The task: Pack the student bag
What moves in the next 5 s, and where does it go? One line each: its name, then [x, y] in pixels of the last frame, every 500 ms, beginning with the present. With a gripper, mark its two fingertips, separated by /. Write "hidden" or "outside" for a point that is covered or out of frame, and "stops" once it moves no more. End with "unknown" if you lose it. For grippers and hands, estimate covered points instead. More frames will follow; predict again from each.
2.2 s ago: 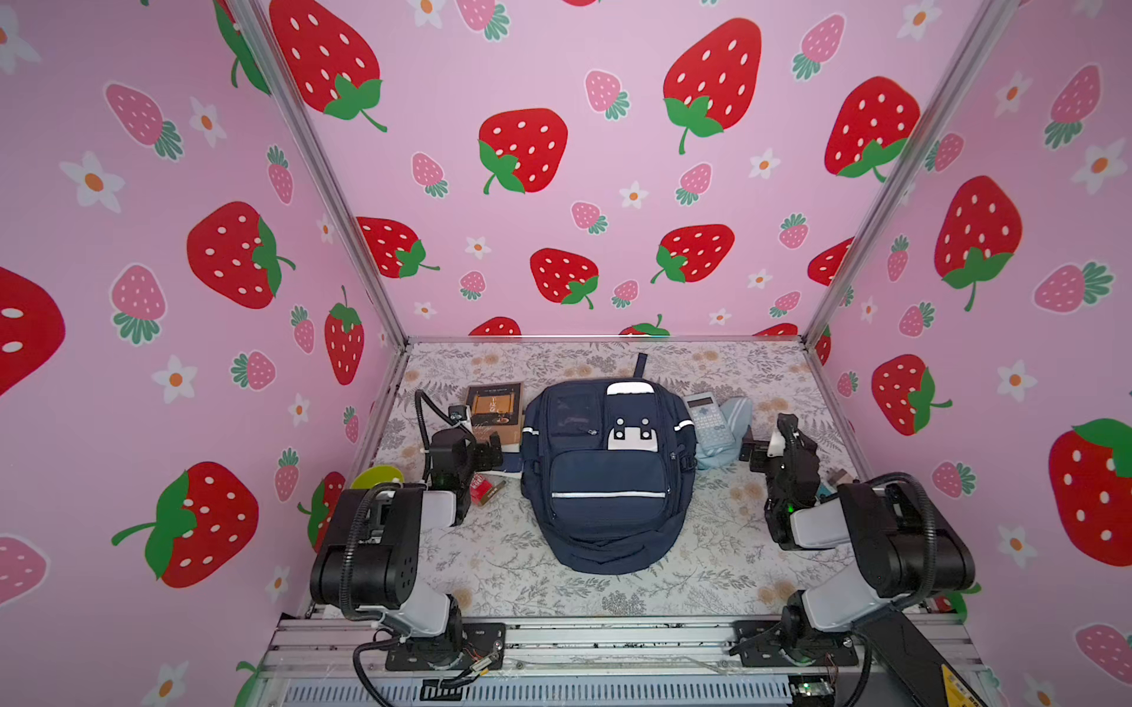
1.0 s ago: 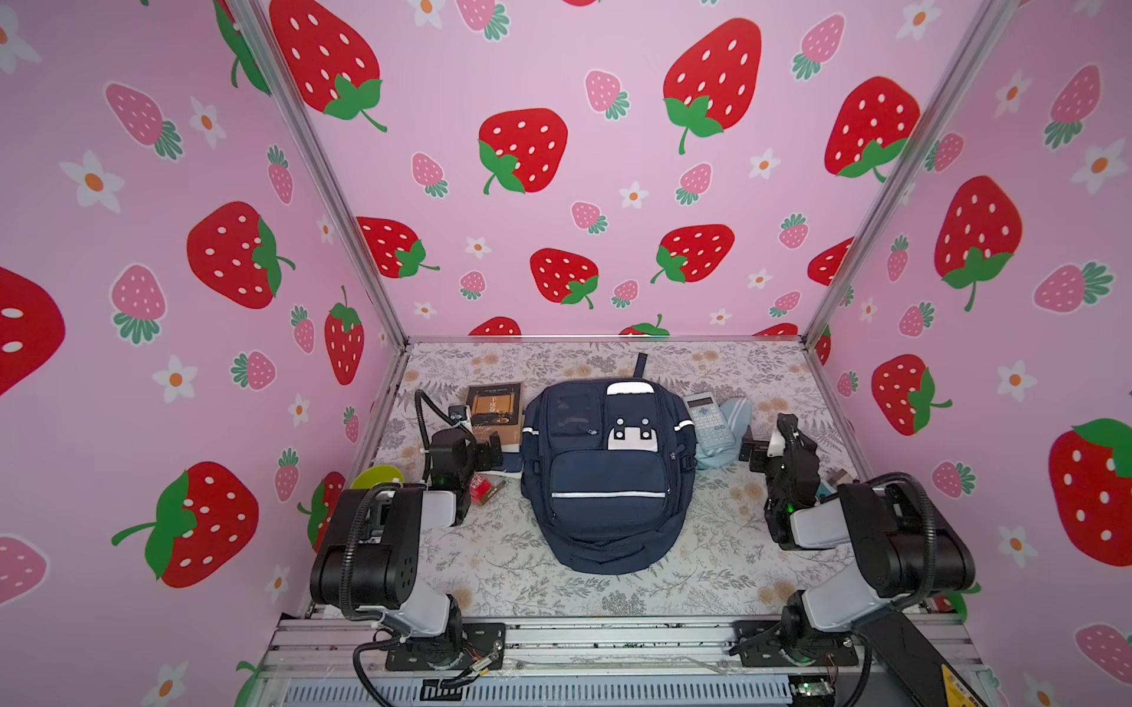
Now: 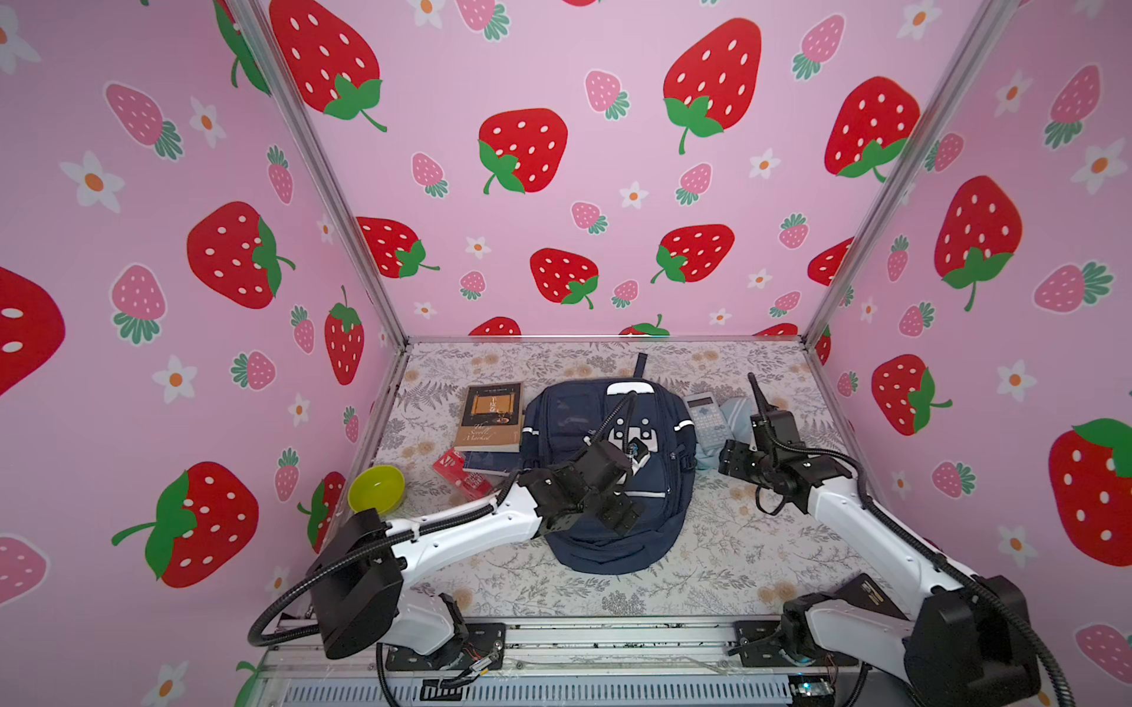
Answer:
left gripper: [623, 532]/[642, 511] [631, 549]/[652, 531] [632, 527]/[645, 516] [610, 490]/[618, 483] [600, 475]/[607, 468] [594, 468]/[601, 461] [592, 466]/[600, 459] [593, 465]/[600, 458] [601, 469]/[608, 462] [615, 476]/[623, 469] [614, 481]/[622, 474]
right gripper: [722, 449]/[720, 470] [709, 459]/[710, 481] [698, 464]/[705, 489] [686, 462]/[696, 483] [683, 460]/[689, 475] [680, 458]/[684, 469] [677, 455]/[681, 464] [678, 455]/[682, 464] [681, 462]/[684, 470] [682, 477]/[683, 484] [683, 490]/[685, 497]

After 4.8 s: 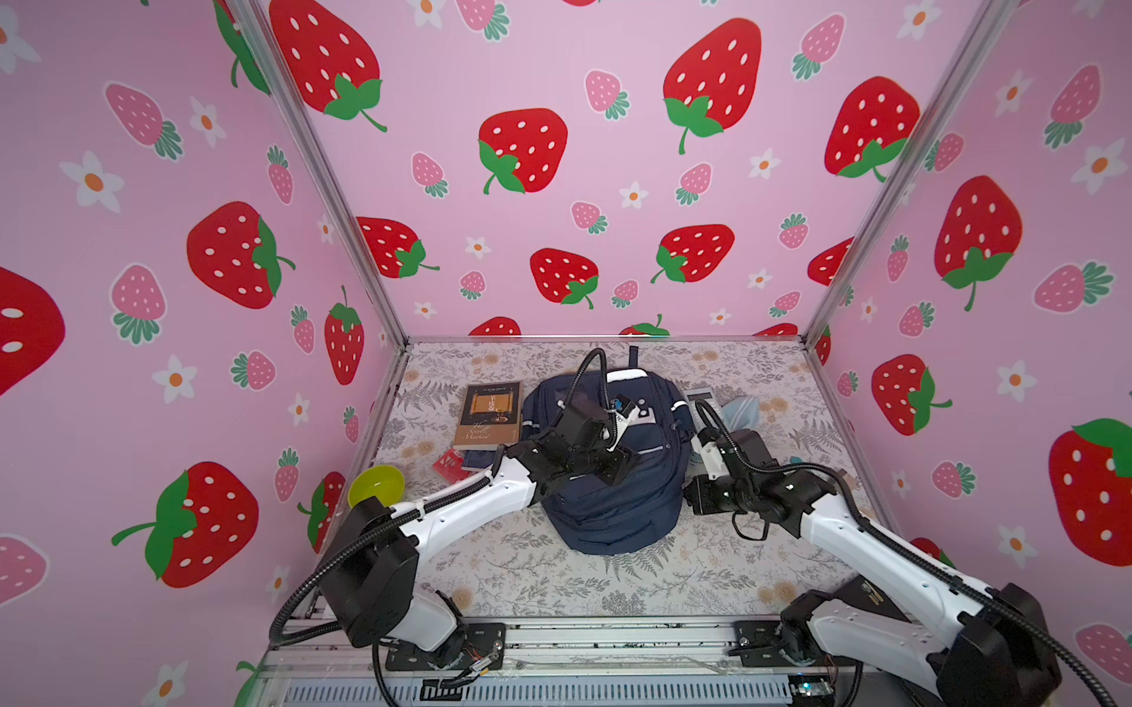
navy backpack: [608, 458] [608, 458] [610, 454] [614, 447] [615, 447] [615, 446] [615, 442] [635, 439] [637, 438] [629, 439] [623, 445]
left gripper: [621, 477]/[628, 470] [608, 490]/[615, 483] [608, 493]/[615, 486] [618, 473]/[625, 466] [613, 478]/[620, 471] [602, 492]/[609, 485] [603, 480]/[610, 473] [616, 444]/[622, 437] [617, 448]/[623, 441] [612, 468]/[617, 461] [615, 476]/[621, 469]
right gripper: [683, 490]/[685, 497] [683, 490]/[685, 497] [675, 493]/[677, 500] [650, 502]/[654, 509] [636, 505]/[640, 512] [638, 504]/[642, 511] [637, 504]/[640, 511] [614, 494]/[617, 501] [607, 490]/[611, 497] [603, 489]/[607, 497] [624, 474]/[628, 487]

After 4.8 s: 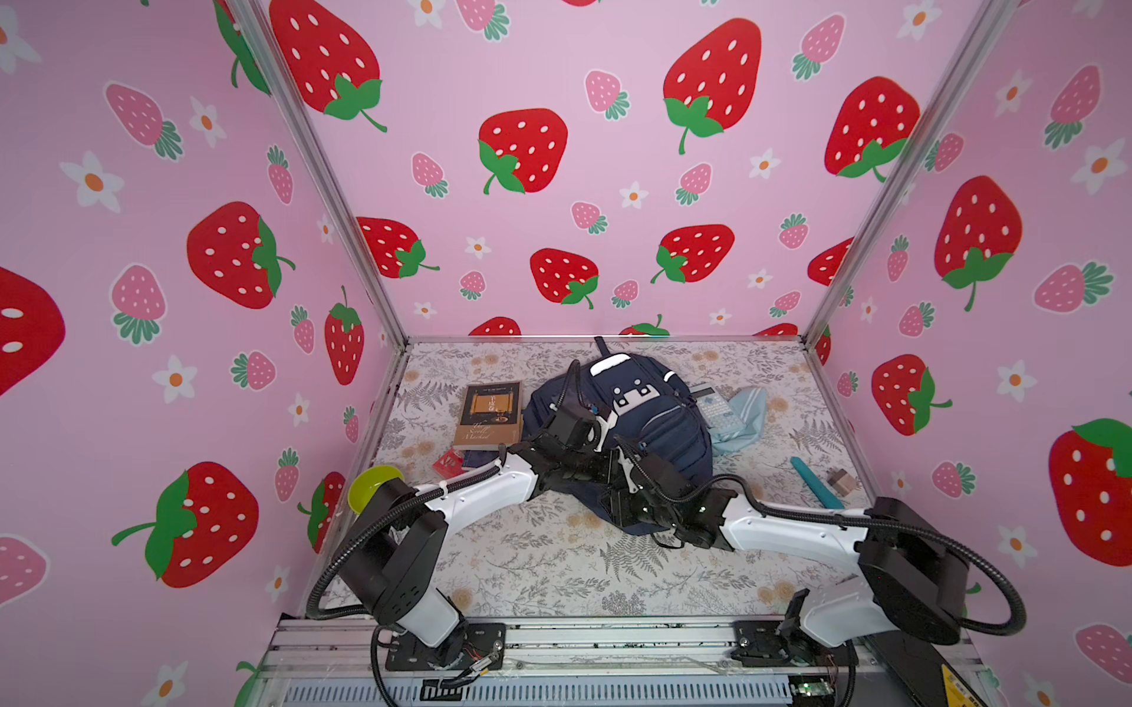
brown and black book: [490, 415] [490, 415] [490, 415] [490, 415] [490, 415] [490, 415] [480, 409] [529, 371] [583, 347] [621, 331] [631, 330]
left gripper: [612, 475]/[617, 468] [621, 477]/[626, 470] [531, 435]/[530, 419] [470, 440]/[472, 425] [463, 441]/[464, 428] [465, 437]/[465, 430] [455, 423]/[455, 416] [513, 387]/[511, 378] [550, 370]/[548, 362] [575, 361]/[574, 354] [584, 365]/[582, 358]
right gripper: [607, 491]/[610, 500] [649, 447]/[654, 467] [615, 438]/[622, 458] [596, 452]/[603, 472] [592, 459]/[600, 478] [592, 460]/[600, 479] [589, 455]/[596, 474] [582, 408]/[591, 428] [612, 381]/[620, 400] [633, 363]/[641, 380] [640, 356]/[647, 371]

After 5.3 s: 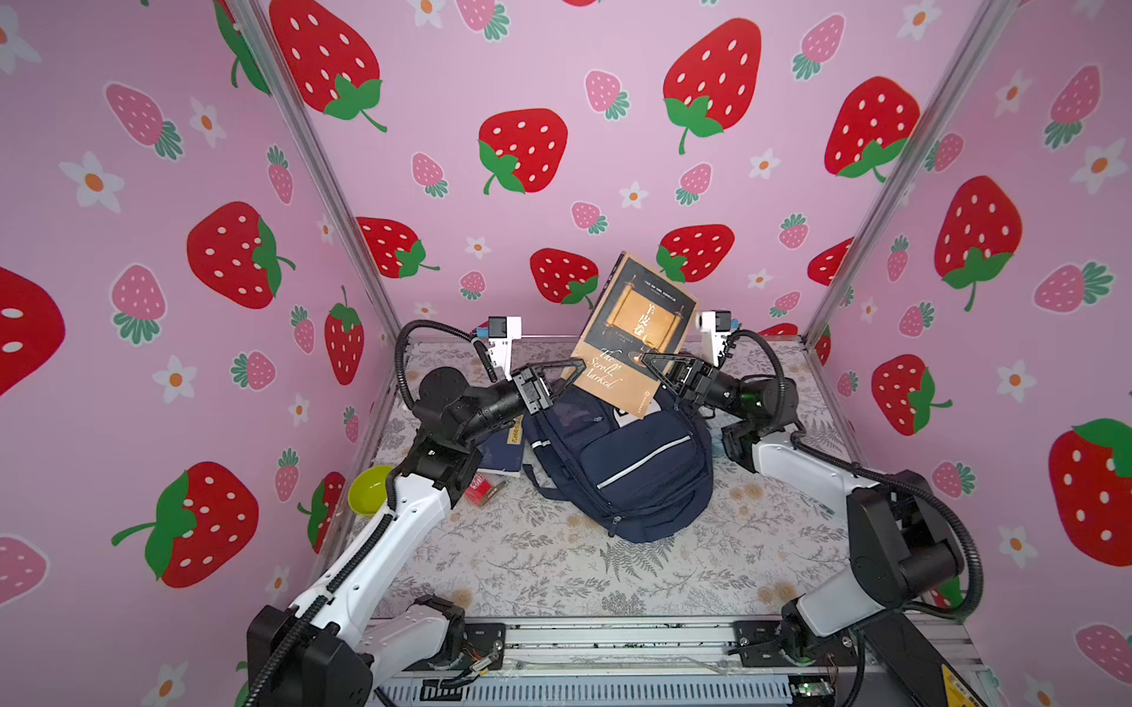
brown and black book: [631, 334] [622, 356] [613, 378] [611, 387] [616, 383] [632, 377] [708, 403] [758, 438] [756, 448] [745, 456] [718, 471]
left gripper: [585, 368]/[584, 361] [588, 378]/[587, 371] [590, 388]/[589, 381] [593, 390]/[593, 383] [598, 386]/[598, 379] [598, 395]/[600, 382] [621, 449]/[630, 428] [651, 485]/[664, 472] [646, 473]/[655, 464] [630, 447]/[637, 440] [627, 430]/[631, 423]
right gripper: [642, 353]/[647, 366] [637, 369]/[641, 380] [632, 385]/[634, 395] [631, 389]/[633, 397] [635, 383]/[635, 390] [649, 375]/[649, 382] [717, 400]/[718, 408] [759, 435]/[760, 442] [755, 446]/[756, 453] [745, 454]/[747, 461] [727, 468]/[728, 475]

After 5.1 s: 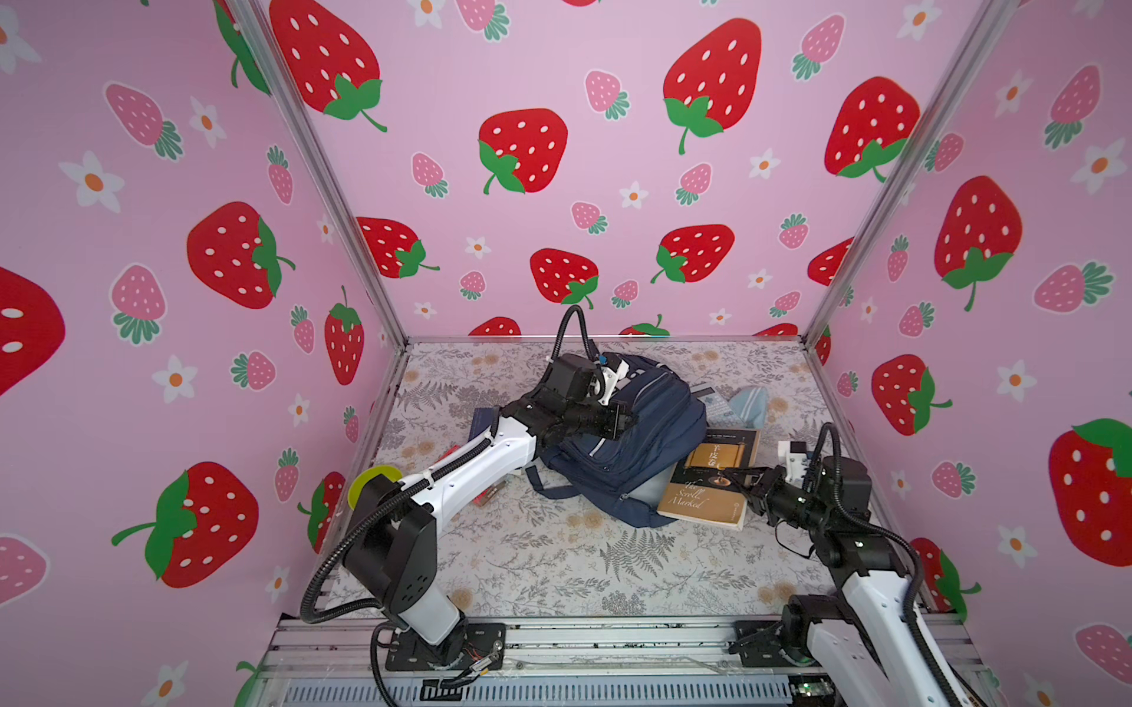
brown and black book: [711, 475] [684, 463] [662, 456] hidden hidden hidden hidden hidden hidden hidden hidden
left gripper: [626, 426]/[630, 419] [633, 426]/[636, 420] [644, 427]/[648, 422] [646, 426]/[650, 421] [643, 436]/[646, 428] [598, 432]/[601, 415] [488, 441]/[492, 419] [461, 463]/[465, 444] stops
right gripper: [722, 472]/[723, 479] [697, 458]/[699, 465] [681, 461]/[683, 469] [682, 466]/[685, 479] [714, 446]/[717, 466] [709, 428]/[714, 452] [658, 438]/[668, 460] [647, 444]/[657, 463] stops

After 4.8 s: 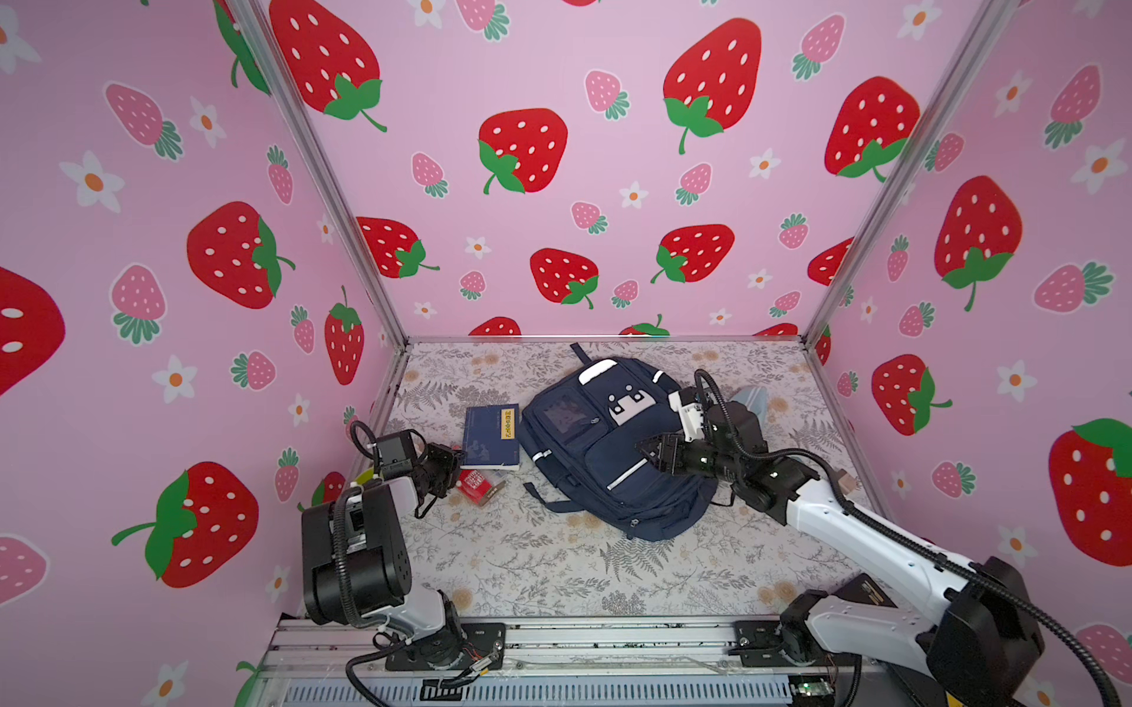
blue book with yellow label: [492, 437] [492, 431] [503, 400] [559, 360] [599, 350] [615, 353] [624, 369] [623, 395] [626, 401] stops
left gripper: [463, 465]/[465, 451] [462, 458]/[463, 449] [480, 413]/[480, 404] [527, 375]/[525, 368] [560, 366]/[559, 359] [577, 367]/[575, 360] [592, 376]/[591, 369] [603, 393]/[603, 386] [610, 399]/[610, 392] stops
right gripper: [640, 444]/[651, 463] [639, 444]/[649, 463] [615, 406]/[624, 428] [612, 381]/[622, 404] [627, 369]/[636, 390] [632, 367]/[639, 382] [636, 378]/[640, 388] [637, 400]/[639, 407] [639, 402]/[641, 409] [646, 390]/[646, 397] [649, 387]/[649, 394]

